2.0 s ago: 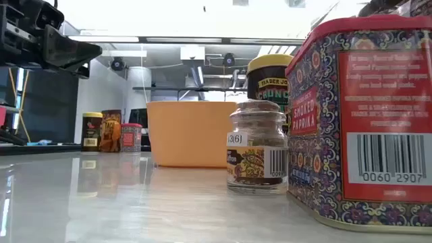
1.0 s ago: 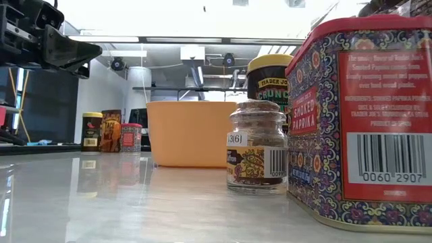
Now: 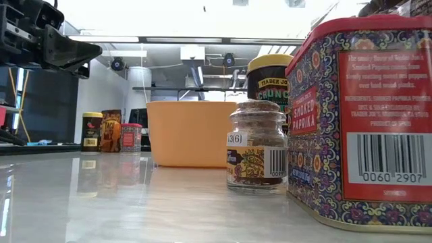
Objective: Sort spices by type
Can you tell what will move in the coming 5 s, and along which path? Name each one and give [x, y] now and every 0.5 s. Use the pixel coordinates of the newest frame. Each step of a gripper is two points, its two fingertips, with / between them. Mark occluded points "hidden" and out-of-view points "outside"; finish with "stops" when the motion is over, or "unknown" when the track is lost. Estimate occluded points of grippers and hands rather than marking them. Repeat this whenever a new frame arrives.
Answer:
robot's right gripper: [348, 59]/[348, 59] [348, 59]/[348, 59] [348, 59]/[348, 59] outside outside outside outside/[394, 11] [381, 3]/[426, 31] [378, 27]/[399, 40] outside outside

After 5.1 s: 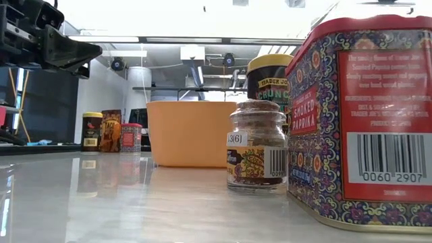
robot's left gripper: [101, 51]/[101, 51] [101, 51]/[101, 51] [101, 51]/[101, 51] [101, 51]/[101, 51] [101, 51]/[100, 51] [101, 51]/[101, 51] [101, 51]/[101, 51] [101, 51]/[101, 51] [101, 49]/[101, 49] outside [123, 14]/[123, 14]
robot's right gripper: outside outside outside outside outside outside outside outside outside outside [280, 20]/[289, 23]

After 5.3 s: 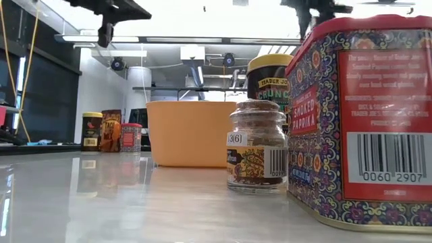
robot's left gripper: [154, 20]/[154, 20] [158, 30]/[158, 30] [156, 41]/[156, 41] [153, 45]/[154, 44] [153, 45]/[154, 44] [154, 47]/[155, 46] [164, 50]/[165, 48] stops
robot's right gripper: [305, 49]/[314, 49] [323, 98]/[333, 98] [315, 108]/[325, 109] [315, 118]/[324, 119] [307, 117]/[307, 117] [297, 51]/[297, 51] outside outside outside outside outside

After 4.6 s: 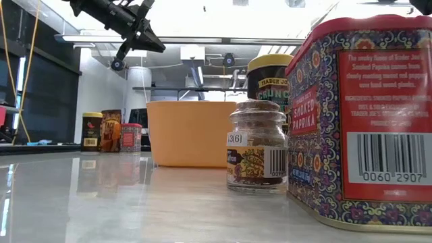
robot's left gripper: [164, 51]/[165, 49] [164, 51]/[165, 49] [164, 51]/[165, 49] [164, 51]/[165, 49] [164, 51]/[165, 49] [147, 43]/[150, 38] [107, 89]/[115, 88] [119, 102]/[119, 104] [116, 105]/[113, 106] [113, 112]/[110, 114] [110, 115]/[110, 115]
robot's right gripper: outside outside outside outside outside [378, 8]/[374, 22] [283, 35]/[286, 43] [265, 48]/[267, 56] stops

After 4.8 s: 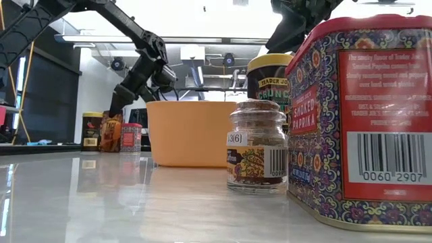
orange taco mix packet: [111, 131] [112, 131] [113, 131] [113, 131] [113, 131] [113, 131] [113, 131] [113, 130] [125, 112] [164, 64] [241, 6]
robot's left gripper: [111, 114]/[110, 115] [119, 104]/[119, 104] [136, 75]/[136, 75] [128, 91]/[133, 93] [111, 112]/[117, 115] [112, 116]/[119, 119] [104, 125]/[110, 127] [111, 124]/[113, 124] [122, 108]/[122, 108] [160, 60]/[160, 60] outside
robot's right gripper: [266, 49]/[267, 56] [264, 40]/[264, 47] [276, 5]/[276, 14] [276, 9]/[276, 19] [274, 20]/[275, 28] [271, 25]/[272, 34] [271, 25]/[272, 33] [271, 25]/[272, 33] [270, 21]/[271, 30] [277, 5]/[277, 14] outside

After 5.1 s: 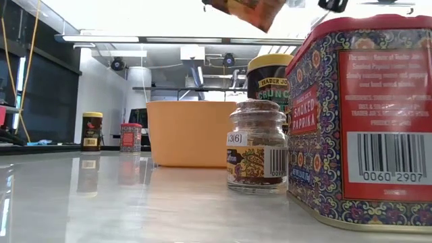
orange taco mix packet: [251, 5] [305, 1] [331, 24] hidden hidden hidden hidden hidden hidden hidden hidden
robot's left gripper: outside outside [343, 13]/[343, 13] [315, 64]/[315, 64] [309, 86]/[310, 86] [297, 91]/[298, 90] [238, 51]/[235, 45] outside [164, 1]/outside [161, 10]/outside [163, 12]/outside
robot's right gripper: outside outside outside outside outside outside outside [360, 5]/[341, 31] [332, 65]/[321, 82] [321, 101]/[318, 107] [331, 102]/[331, 103]

